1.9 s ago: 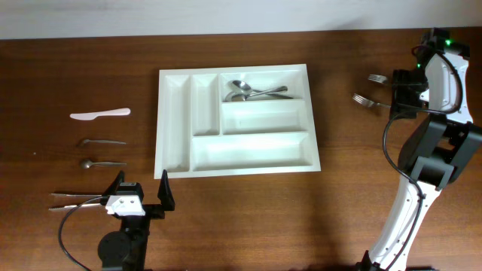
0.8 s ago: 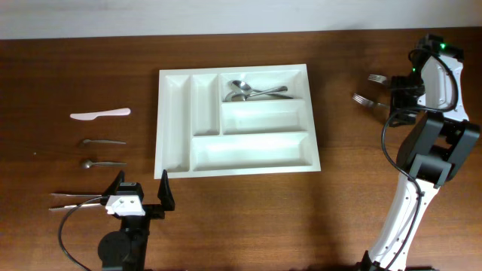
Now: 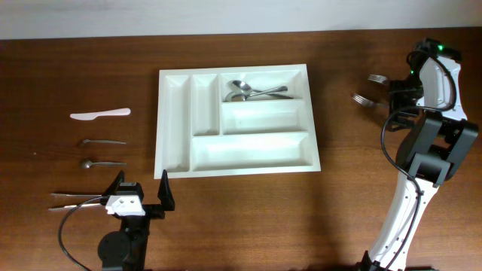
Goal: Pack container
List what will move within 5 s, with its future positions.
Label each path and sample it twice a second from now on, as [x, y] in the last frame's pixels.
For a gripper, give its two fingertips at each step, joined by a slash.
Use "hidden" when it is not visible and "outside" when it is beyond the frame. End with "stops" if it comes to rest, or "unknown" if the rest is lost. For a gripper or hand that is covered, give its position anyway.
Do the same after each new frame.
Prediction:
metal fork: [384, 106] [384, 106] [384, 108] [383, 114] [383, 114] [382, 110] [376, 94] [360, 84] [303, 95] [280, 106] [264, 117]
robot's right gripper: [392, 103]/[392, 130] [392, 105]/[392, 131] [392, 111]/[392, 127] [392, 116]/[392, 122] [390, 117]/[390, 126] [390, 118]/[390, 118] [387, 96]/[387, 96] [356, 81]/[356, 81] [303, 95]/[303, 95] [266, 106]/[267, 108] [280, 94]/[289, 111]

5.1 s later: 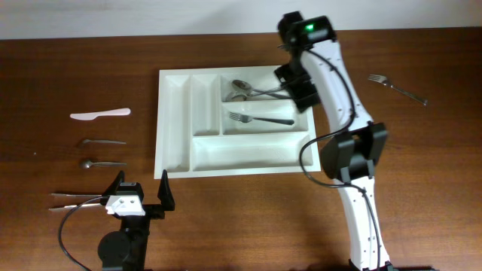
robot's right gripper: [291, 86]/[307, 111] [371, 74]/[401, 90] [378, 65]/[405, 86] [404, 54]/[412, 65] [422, 45]/[422, 45] [413, 60]/[413, 60] [410, 73]/[410, 73] [411, 83]/[411, 83] [410, 82]/[410, 82] [405, 88]/[405, 88] [403, 93]/[403, 93]

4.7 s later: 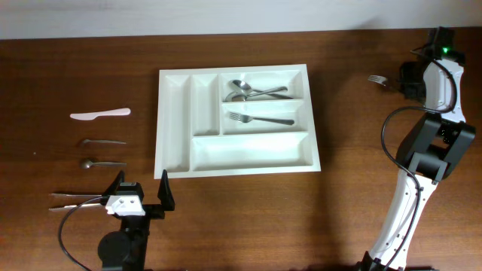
metal fork: [398, 90] [393, 95] [388, 100] [382, 104] [368, 106] [363, 107] stops
robot's right gripper: [405, 88]/[405, 88] [401, 98]/[401, 98] [395, 104]/[395, 104] [392, 112]/[392, 112] [377, 110]/[377, 110] [373, 104]/[373, 104] [361, 82]/[392, 96] [359, 82]/[393, 91] [358, 93]/[392, 99] [354, 101]/[387, 107] [354, 107]/[386, 111]

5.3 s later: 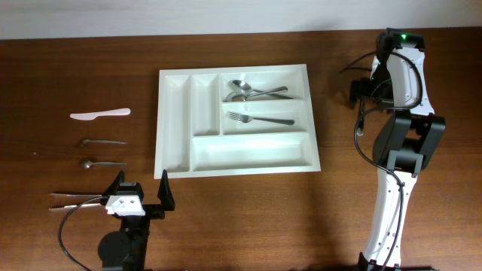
metal fork: [363, 107] [363, 107] [365, 107] [367, 108] [369, 105] [346, 88] [319, 81] [292, 81] [285, 81] [285, 87] [277, 99]
robot's right gripper: [353, 107]/[386, 112] [353, 110]/[384, 114] [362, 110]/[374, 112] [368, 110]/[369, 110] [369, 109]/[369, 109] [346, 91]/[346, 91] [315, 79]/[315, 79] [288, 85]/[288, 85] [282, 86]/[283, 86] [281, 86]/[281, 87] [277, 101]/[277, 101]

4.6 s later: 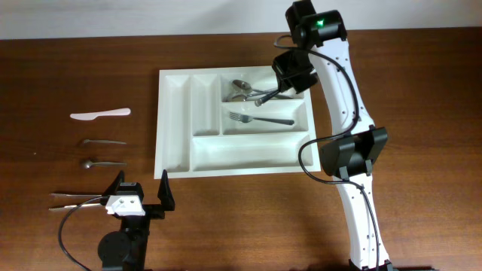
metal fork: [285, 88] [275, 101] [269, 113] [271, 124] [271, 128] stops
robot's left gripper: [123, 172]/[163, 171] [123, 172]/[163, 171] [123, 172]/[163, 171] [123, 172]/[163, 171] [123, 172]/[163, 171] [123, 172]/[163, 171] [123, 172]/[163, 171] [123, 174]/[163, 172] [93, 151]/[137, 140] [83, 190]/[100, 151] [82, 198]/[72, 159]
robot's right gripper: [281, 89]/[281, 89] [273, 102]/[273, 102] [258, 110]/[259, 114] [275, 98]/[285, 117] [361, 59]/[383, 68] [366, 76]/[404, 77] [392, 81]/[429, 88] stops

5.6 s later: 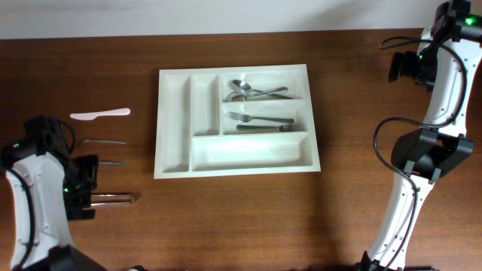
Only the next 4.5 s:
robot's left gripper: [89, 217]/[92, 179] [88, 215]/[98, 180] [89, 208]/[96, 173] [92, 213]/[95, 178] [97, 220]/[103, 186] [95, 218]/[98, 183] [97, 218]/[100, 184] [96, 214]/[98, 181] [97, 213]/[99, 182] [98, 211]/[100, 184]

